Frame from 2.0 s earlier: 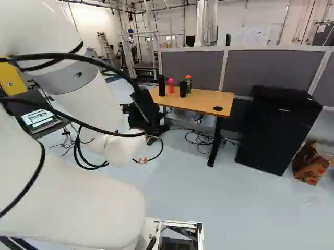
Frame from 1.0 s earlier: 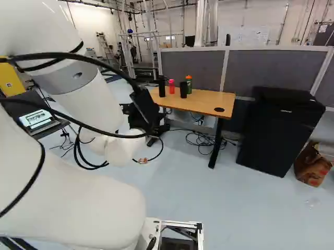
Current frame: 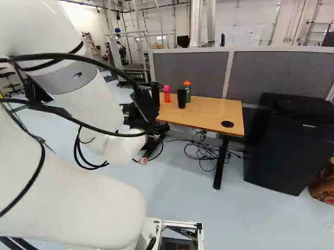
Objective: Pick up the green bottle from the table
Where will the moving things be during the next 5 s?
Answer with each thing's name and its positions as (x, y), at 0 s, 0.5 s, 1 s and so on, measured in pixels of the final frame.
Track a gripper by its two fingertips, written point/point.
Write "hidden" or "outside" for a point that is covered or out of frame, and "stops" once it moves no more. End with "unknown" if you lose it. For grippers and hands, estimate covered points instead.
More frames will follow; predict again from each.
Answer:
green bottle with orange cap: (187, 92) (176, 96) (168, 99) (167, 102) stops
black robot gripper: (143, 124)/(168, 125) (143, 124)/(168, 125) (143, 123)/(168, 124) (144, 120)/(168, 121) (146, 115)/(168, 117) (149, 108)/(169, 110) (151, 101)/(170, 103) (154, 97)/(172, 98) (157, 92)/(174, 93) (160, 90)/(177, 91) (162, 92)/(178, 93)

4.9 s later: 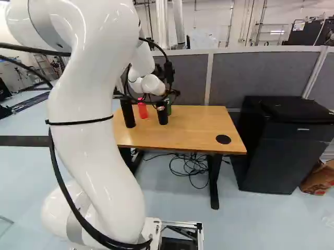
green bottle with orange cap: (166, 103) (166, 103) (166, 103) (166, 103) (166, 103) (166, 102) (166, 96) (165, 90) (164, 84) (163, 82) (162, 82)
black robot gripper: (162, 92)/(178, 93) (161, 93)/(177, 93) (160, 94)/(176, 94) (160, 95)/(175, 95) (162, 95)/(172, 95) (162, 94)/(171, 94) (161, 87)/(171, 87) (160, 82)/(170, 82) (159, 75)/(169, 75) (158, 72)/(168, 72) (156, 73)/(167, 73)

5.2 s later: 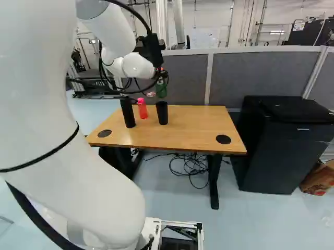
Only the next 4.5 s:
green bottle with orange cap: (161, 83) (159, 84) (159, 84) (159, 84) (157, 85) (156, 88) (156, 96) (156, 108) (155, 120) (154, 126)
black robot gripper: (155, 73)/(166, 73) (153, 74)/(165, 74) (153, 74)/(165, 74) (152, 74)/(164, 74) (150, 75)/(163, 75) (149, 79)/(162, 79) (149, 87)/(162, 87) (149, 101)/(162, 101) (148, 113)/(162, 113) (147, 119)/(161, 119)

